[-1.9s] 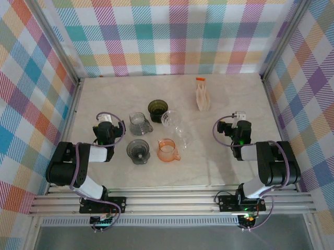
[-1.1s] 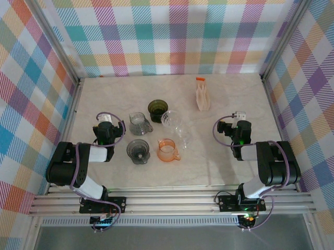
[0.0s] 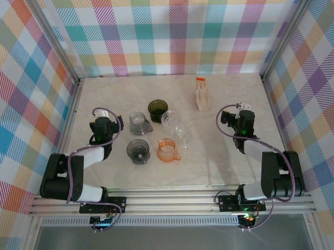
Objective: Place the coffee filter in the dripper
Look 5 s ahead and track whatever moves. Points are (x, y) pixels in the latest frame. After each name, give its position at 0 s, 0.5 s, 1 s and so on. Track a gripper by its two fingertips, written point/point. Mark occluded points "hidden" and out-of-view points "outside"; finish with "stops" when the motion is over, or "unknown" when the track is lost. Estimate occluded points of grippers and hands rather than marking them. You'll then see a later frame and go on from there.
clear glass pitcher: (182, 136) (182, 136) (182, 136) (182, 136) (183, 136) (184, 136) (191, 134) (207, 131) (210, 131) stops
robot's left gripper: (99, 121)/(117, 117) (91, 121)/(108, 112) (91, 125)/(100, 109) (122, 127)/(131, 119) (127, 141)/(138, 134) (128, 141)/(139, 134) (130, 143)/(141, 136) stops
robot's right gripper: (226, 112)/(244, 114) (221, 114)/(240, 117) (216, 117)/(232, 124) (191, 134)/(208, 134) (182, 145)/(195, 143) (186, 144)/(192, 144) (194, 142)/(197, 142) (208, 139)/(211, 139) (205, 139)/(214, 140) (179, 151)/(191, 145) (174, 159)/(180, 154)

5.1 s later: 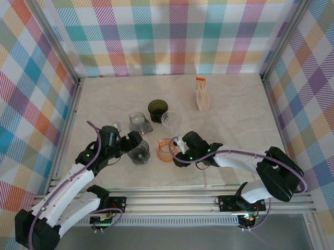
orange glass pitcher: (168, 151) (169, 157) (170, 161) stops
gray coffee dripper: (138, 151) (138, 151) (138, 151) (138, 151) (138, 151) (139, 149) (141, 145) (159, 138) (169, 149) stops
robot's left gripper: (129, 144)/(140, 137) (129, 145)/(140, 137) (129, 145)/(141, 137) (117, 139)/(130, 130) (93, 140)/(107, 129) (97, 142)/(111, 130) (98, 142)/(113, 130) (119, 141)/(133, 131) (125, 144)/(138, 134) stops
robot's right gripper: (174, 160)/(179, 156) (177, 165)/(178, 163) (176, 175)/(182, 168) (156, 167)/(165, 157) (140, 167)/(151, 160) (143, 163)/(148, 160) (145, 160)/(147, 159) (168, 151)/(169, 150) (177, 160)/(179, 158) (178, 161)/(180, 160) (173, 164)/(185, 157)

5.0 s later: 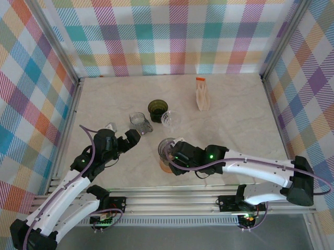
robot's left gripper: (125, 144)/(138, 134) (125, 144)/(139, 135) (125, 143)/(138, 134) (129, 140)/(141, 133) (132, 141)/(144, 134) (133, 140)/(146, 134) stops
robot's right gripper: (173, 164)/(185, 157) (184, 144)/(196, 140) (205, 107)/(211, 107) (200, 96)/(203, 96) (199, 91)/(202, 91) (202, 86)/(205, 86) (202, 84)/(205, 84) (202, 87)/(204, 87) (204, 87)/(204, 87) (205, 82)/(205, 82) (207, 75)/(207, 75)

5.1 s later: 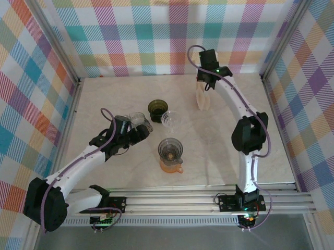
white paper coffee filter: (201, 88) (199, 103) (190, 125) (178, 141) (174, 147) (171, 148) (170, 147) (168, 150) (168, 150) (169, 148) (170, 147)
robot's left gripper: (134, 139)/(146, 132) (132, 136)/(144, 129) (130, 140)/(142, 134) (131, 141)/(143, 135) (131, 144)/(143, 138) (132, 145)/(145, 138) (133, 146)/(145, 140) (138, 145)/(149, 140) (139, 145)/(151, 140) (141, 145)/(153, 140) (148, 146)/(159, 144)
robot's right gripper: (208, 73)/(208, 73) (208, 85)/(208, 85) (193, 130)/(193, 130) (177, 136)/(177, 135) (166, 136)/(166, 136) (161, 143)/(166, 140) (162, 135)/(175, 128) (168, 143)/(180, 137) (171, 145)/(175, 142) (177, 143)/(177, 143) (178, 144)/(178, 143)

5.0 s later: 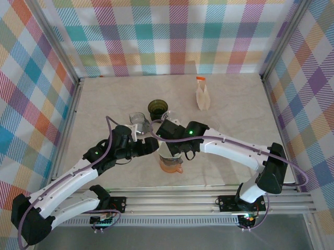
robot's left gripper: (149, 146)/(159, 144) (152, 149)/(159, 148) (153, 149)/(159, 148) (153, 149)/(159, 148) (153, 150)/(160, 148) (153, 148)/(162, 146) (155, 149)/(161, 147) stops
robot's right gripper: (178, 144)/(178, 143) (178, 143)/(178, 143) (174, 144)/(184, 140) (172, 146)/(186, 140) (172, 152)/(186, 147) stops

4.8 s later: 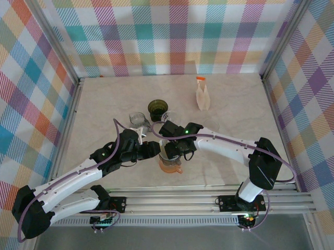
robot's left gripper: (156, 149)/(161, 148) (157, 150)/(161, 149) (157, 150)/(161, 149) (157, 150)/(161, 149) (157, 150)/(161, 149) (156, 150)/(162, 148) (154, 148)/(161, 146) (134, 143)/(143, 140) (123, 151)/(137, 146) (141, 136)/(152, 130) (144, 130)/(154, 123)
robot's right gripper: (171, 153)/(185, 148) (171, 153)/(185, 148) (173, 148)/(187, 143) (179, 147)/(192, 143) (180, 148)/(194, 144) (181, 146)/(195, 142) (183, 144)/(198, 140) (192, 150)/(207, 147) (192, 165)/(205, 162) stops

